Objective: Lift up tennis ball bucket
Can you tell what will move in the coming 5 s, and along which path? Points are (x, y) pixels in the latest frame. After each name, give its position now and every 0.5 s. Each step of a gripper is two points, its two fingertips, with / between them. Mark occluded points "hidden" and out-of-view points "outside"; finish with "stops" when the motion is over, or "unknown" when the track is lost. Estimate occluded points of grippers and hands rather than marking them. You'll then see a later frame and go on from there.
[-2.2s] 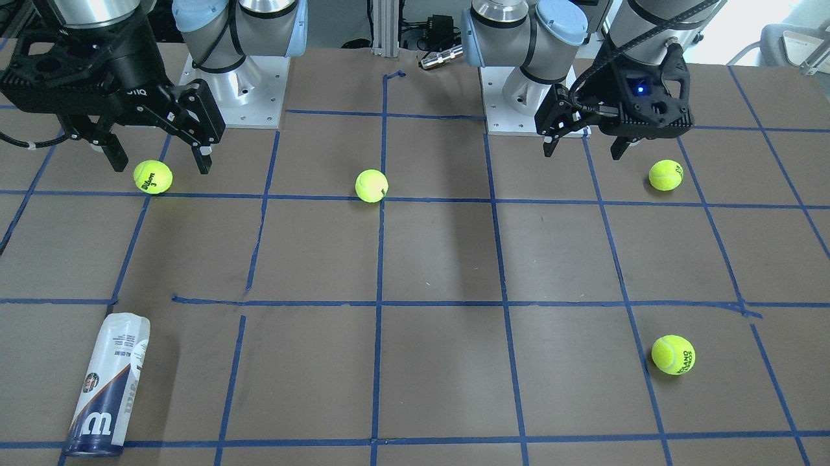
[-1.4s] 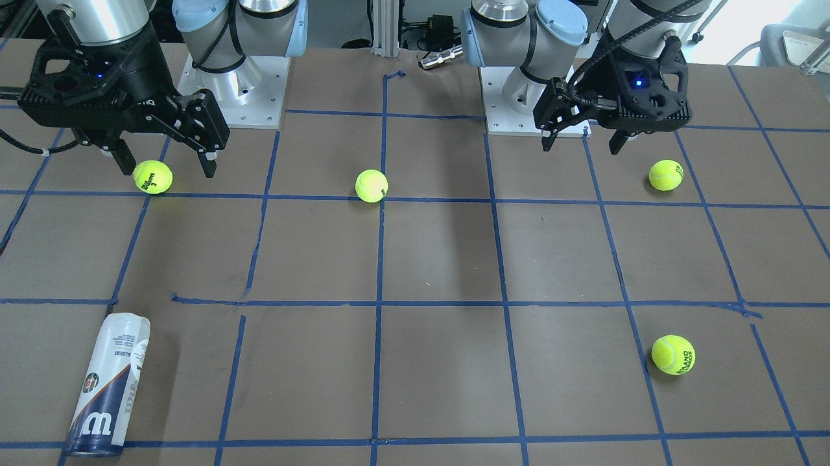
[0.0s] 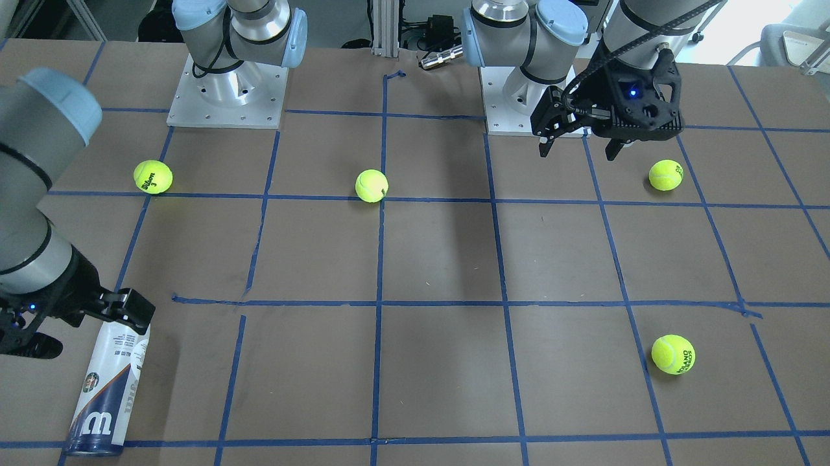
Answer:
white and blue tennis ball can: (110, 384) (115, 384) (115, 384) (112, 384) (108, 385) (131, 384) (179, 381) (226, 378) (285, 368) (340, 351) (364, 341)
robot's left gripper: (605, 156)/(544, 154) (608, 155)/(547, 153) (618, 152)/(556, 152) (620, 151)/(558, 151) (618, 152)/(556, 152) (614, 153)/(553, 153) (614, 153)/(553, 153) (621, 152)/(559, 153) (636, 153)/(575, 155) (658, 156)/(596, 156) (678, 155)/(617, 157)
robot's right gripper: (145, 328)/(84, 322) (143, 385)/(87, 382) (148, 389)/(93, 389) (145, 386)/(89, 391) (142, 377)/(88, 387) (135, 377)/(96, 385) (140, 379)/(99, 387) (228, 373)/(187, 381) (312, 358)/(270, 363) (365, 331)/(328, 341) (378, 317)/(349, 337)

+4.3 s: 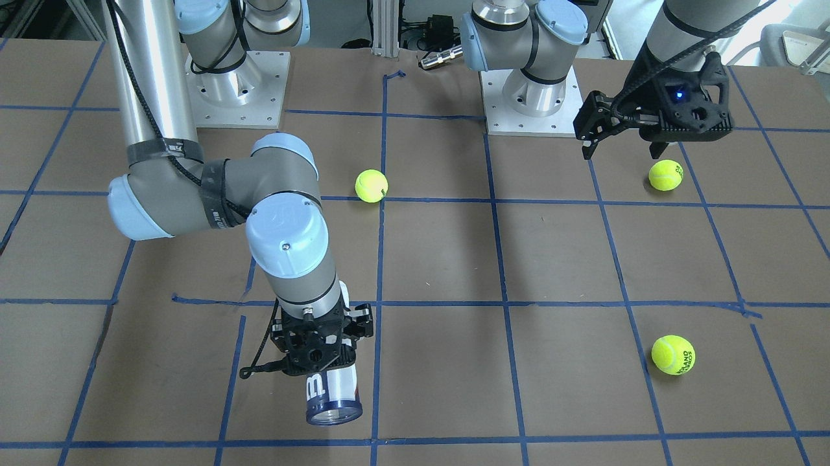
white and blue tennis ball can: (332, 355) (356, 345) (379, 334) (403, 324) (416, 319) (428, 313) (440, 308) (446, 304) (451, 301) (454, 297) (453, 291)
robot's left gripper: (649, 155)/(588, 156) (672, 155)/(611, 156) (685, 155)/(624, 157) (711, 154)/(652, 156) (711, 153)/(652, 154) (710, 153)/(652, 154) (710, 153)/(652, 154) (709, 153)/(651, 155) stops
robot's right gripper: (352, 340)/(313, 347) (378, 319)/(345, 336) (381, 315)/(358, 340) (406, 305)/(390, 334) (428, 297)/(419, 327) (441, 288)/(435, 320) (439, 288)/(439, 320) (441, 284)/(442, 318) (442, 274)/(443, 316) (443, 273)/(445, 315) (436, 265)/(435, 309)

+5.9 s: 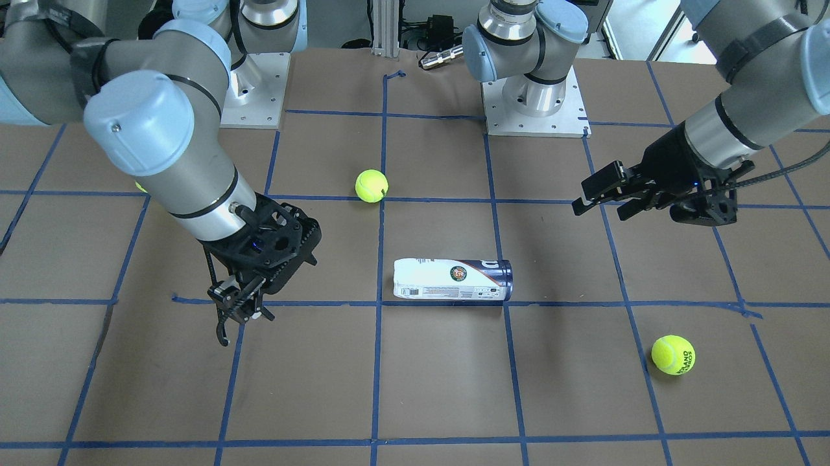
robot's left gripper: (618, 214)/(577, 210) (581, 224)/(543, 216) (565, 248)/(530, 238) (544, 272)/(514, 262) (518, 276)/(488, 266) (507, 273)/(478, 263) (507, 278)/(477, 268) (507, 284)/(478, 273) (499, 282)/(472, 273) (493, 283)/(474, 277) (493, 286)/(483, 284)
robot's right gripper: (312, 263)/(275, 314) (285, 233)/(230, 271) (264, 199)/(198, 221) (245, 144)/(174, 152) (236, 146)/(166, 151) (234, 148)/(164, 149) (227, 149)/(157, 148) (217, 145)/(145, 143) (210, 139)/(135, 137) (208, 150)/(133, 147) (204, 145)/(129, 142)

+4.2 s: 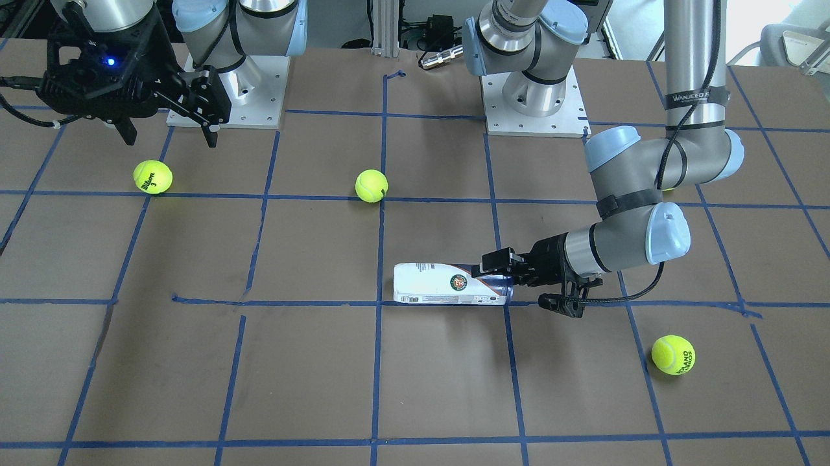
white and blue tennis ball can: (453, 283) (450, 285) (448, 287) (445, 289) (447, 296) (450, 304) (466, 312) (482, 321) (499, 329) (496, 348) (490, 363)
robot's left gripper: (498, 282)/(471, 273) (495, 285)/(477, 281) (492, 286)/(487, 285) (494, 287)/(491, 287) (499, 296)/(497, 296) (496, 302)/(494, 303) (500, 304)/(498, 305) (511, 308)/(510, 308) (515, 319)/(514, 319) (499, 339)/(498, 339) (487, 354)/(486, 354)
robot's right gripper: (211, 143)/(136, 141) (203, 151)/(128, 148) (213, 142)/(140, 140) (227, 146)/(157, 147) (227, 153)/(159, 151) (226, 156)/(156, 154) (206, 157)/(135, 152) (215, 154)/(144, 150) (230, 151)/(161, 151) (231, 152)/(163, 151) (216, 157)/(145, 151)

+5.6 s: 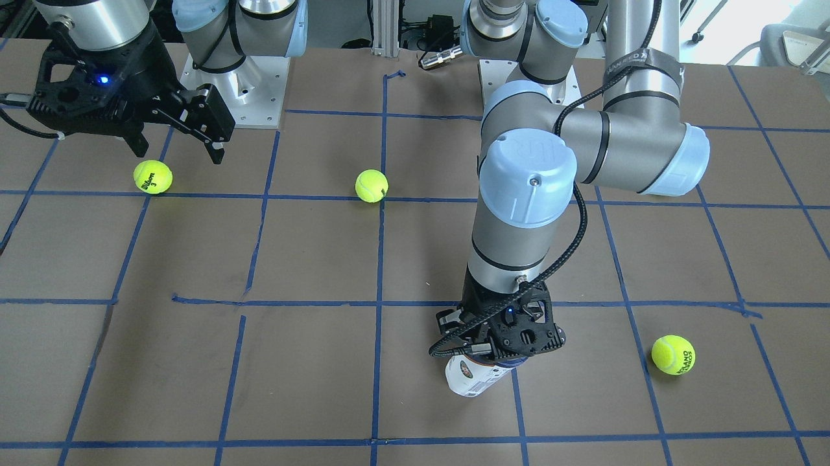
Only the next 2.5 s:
robot's left gripper: (481, 350)/(480, 351) (493, 336)/(456, 343) (518, 282)/(454, 293) (557, 228)/(492, 235) (612, 204)/(546, 205) (634, 185)/(570, 187)
robot's right gripper: (218, 159)/(147, 153) (216, 166)/(144, 161) (225, 168)/(153, 165) stops

